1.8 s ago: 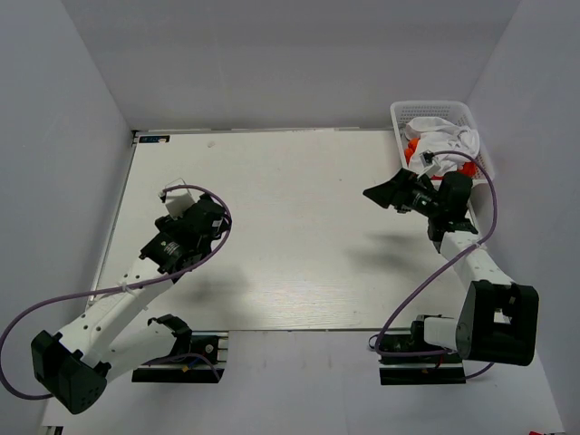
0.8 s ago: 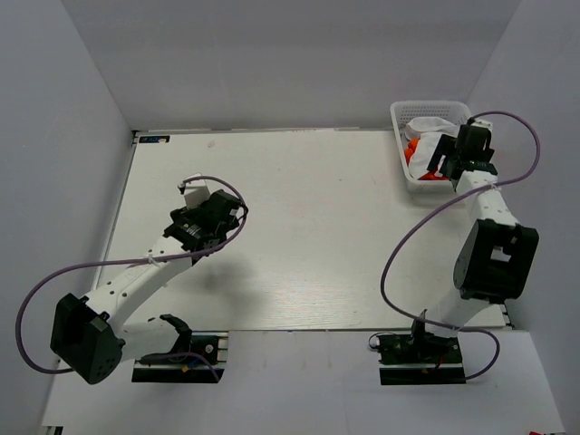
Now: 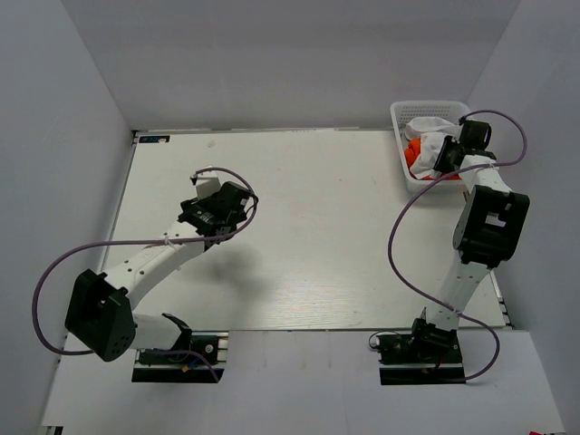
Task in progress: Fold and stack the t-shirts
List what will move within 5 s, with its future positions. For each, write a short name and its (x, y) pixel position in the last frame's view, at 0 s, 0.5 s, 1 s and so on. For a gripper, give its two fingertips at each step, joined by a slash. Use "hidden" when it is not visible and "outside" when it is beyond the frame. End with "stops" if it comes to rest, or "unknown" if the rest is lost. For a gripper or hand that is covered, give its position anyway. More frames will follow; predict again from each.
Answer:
white t-shirt: (440, 147) (447, 133) (458, 99) (458, 74) (397, 114) (336, 157) (313, 219) (313, 231) (313, 231) (309, 227) (250, 208)
robot's left gripper: (201, 223)/(230, 211) (205, 220)/(233, 208) (205, 216)/(233, 204) (204, 214)/(233, 202) (206, 214)/(235, 202) (210, 216)/(239, 205) (218, 222)/(247, 213) (249, 219)/(271, 214) (267, 218)/(267, 218) (253, 200)/(253, 200) (215, 141)/(215, 141)
robot's right gripper: (437, 167)/(444, 169) (450, 137)/(450, 137) (496, 41)/(496, 41) (496, 28)/(497, 28) (461, 53)/(461, 53) (350, 131)/(351, 131) (345, 211)/(367, 209) (355, 232)/(379, 235) (350, 225)/(361, 226) (356, 203)/(356, 203) (387, 143)/(387, 143)

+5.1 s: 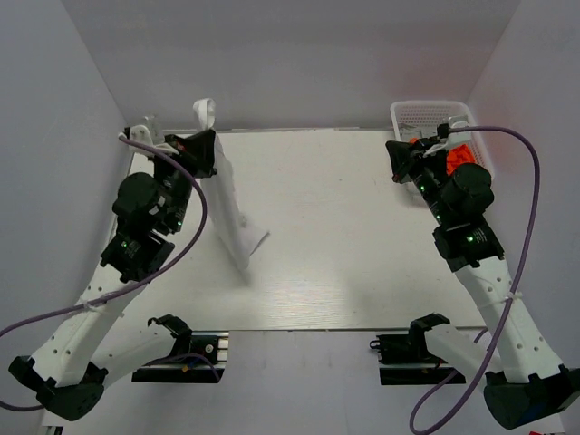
white t-shirt: (227, 201) (268, 236) (292, 244) (292, 244) (291, 244) (289, 234) (288, 156) (321, 191) (304, 237) (300, 243) (297, 237)
robot's left gripper: (214, 128)/(214, 128) (311, 109)/(330, 114) (245, 200)/(275, 196) (202, 270)/(226, 254) (224, 252)/(226, 251) (222, 225)/(222, 225) (196, 142)/(196, 142) (111, 135)/(111, 135) (204, 175)/(220, 166) (202, 210)/(227, 196) (249, 245)/(274, 238)
robot's right gripper: (388, 141)/(388, 141) (383, 166)/(383, 166) (353, 187)/(380, 186) (299, 171)/(322, 164) (297, 176)/(309, 171) (315, 171)/(315, 171) (381, 101)/(381, 101) (483, 102)/(483, 102) (374, 179)/(381, 181) (357, 196)/(384, 200) (342, 233)/(367, 236)

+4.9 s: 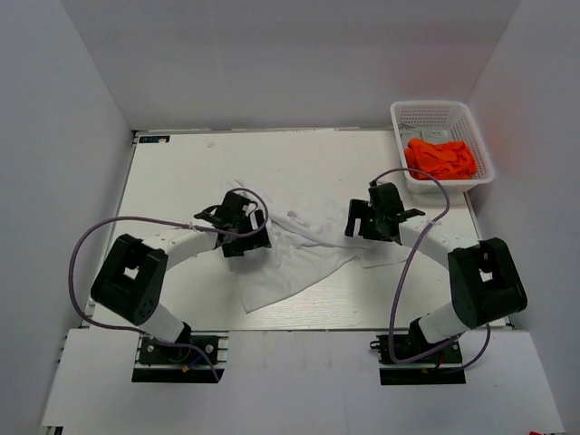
white t-shirt: (298, 242) (292, 217) (290, 207) (290, 207) (291, 206) (292, 206) (304, 184) (313, 188) (312, 219) (302, 242) (293, 246)
robot's left gripper: (243, 252)/(269, 244) (242, 206)/(265, 195) (214, 230)/(239, 216) (205, 259)/(225, 245) (226, 240)/(226, 240) (227, 240)/(227, 240) (205, 152)/(205, 152) (140, 121)/(140, 121) (107, 127)/(107, 127) (208, 156)/(208, 156) (215, 173)/(215, 173)
robot's right gripper: (346, 232)/(372, 235) (330, 212)/(353, 216) (351, 196)/(376, 203) (365, 224)/(391, 233) (369, 234)/(393, 242) (378, 234)/(378, 234) (417, 161)/(417, 161) (521, 120)/(521, 120) (545, 104)/(545, 104) (377, 145)/(377, 145) (352, 173)/(352, 173)

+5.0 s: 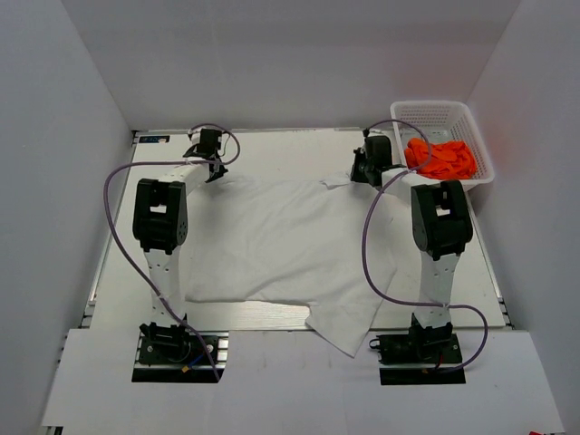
white t-shirt: (293, 246) (293, 246) (295, 258) (297, 265) (297, 266) (297, 265) (298, 243) (299, 228) stops
robot's left gripper: (215, 176)/(215, 176) (211, 174)/(211, 174) (198, 192)/(198, 192) (198, 214)/(198, 214) (177, 242)/(199, 223) (210, 227)/(233, 212) (216, 210)/(237, 196) (208, 198)/(230, 183) (184, 263)/(205, 244) (199, 262)/(200, 262) (201, 258)/(201, 258)
robot's right gripper: (353, 174)/(353, 174) (356, 167)/(356, 167) (374, 195)/(374, 195) (376, 245)/(376, 245) (360, 247)/(382, 256) (349, 222)/(371, 231) (346, 195)/(369, 204) (348, 178)/(372, 183) (360, 222)/(386, 229) (353, 250)/(378, 255) (338, 294)/(364, 296)

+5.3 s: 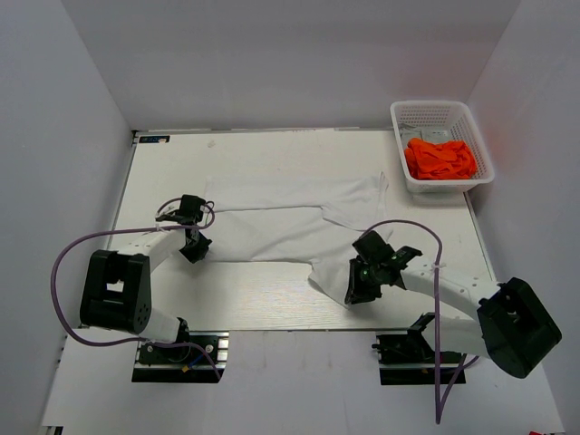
white t-shirt: (299, 227) (299, 225) (297, 219) (296, 212) (295, 207) (295, 205) (295, 204) (295, 204) (294, 204) (285, 212) (270, 223)
robot's left gripper: (201, 257)/(201, 257) (201, 259)/(201, 259) (205, 237)/(205, 237) (204, 222)/(204, 222) (204, 207)/(204, 207) (188, 217)/(207, 199) (183, 218)/(204, 199) (183, 224)/(204, 206) (209, 200)/(230, 184) (225, 244)/(249, 232) (262, 274)/(289, 275)
robot's right gripper: (345, 301)/(350, 301) (346, 285)/(346, 285) (349, 231)/(349, 231) (361, 202)/(361, 202) (359, 187)/(359, 187) (340, 184)/(363, 190) (321, 204)/(341, 209) (308, 177)/(328, 182) (327, 205)/(350, 211) (310, 181)/(330, 186) (287, 165)/(304, 161)

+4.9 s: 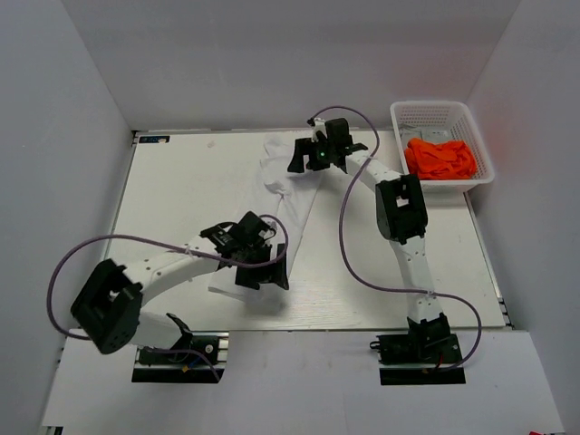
white t-shirt: (270, 223) (270, 223) (272, 221) (307, 203) (307, 203) (307, 203) (307, 202) (304, 189) (304, 179) (304, 174) (303, 172)
robot's left gripper: (260, 287)/(288, 286) (226, 248)/(256, 239) (226, 248)/(255, 238) (238, 252)/(267, 245) (262, 269)/(289, 269) (281, 280)/(292, 282) (285, 278)/(285, 278) (291, 231)/(291, 231) (278, 191)/(278, 191) (274, 175)/(274, 175) (251, 167)/(276, 160)
robot's right gripper: (289, 168)/(306, 165) (274, 187)/(294, 181) (277, 223)/(297, 221) (307, 197)/(328, 198) (332, 241)/(356, 243) (342, 271)/(355, 273) (346, 266)/(346, 266) (341, 226)/(341, 226) (333, 182)/(333, 182) (327, 168)/(327, 168) (315, 157)/(334, 162)

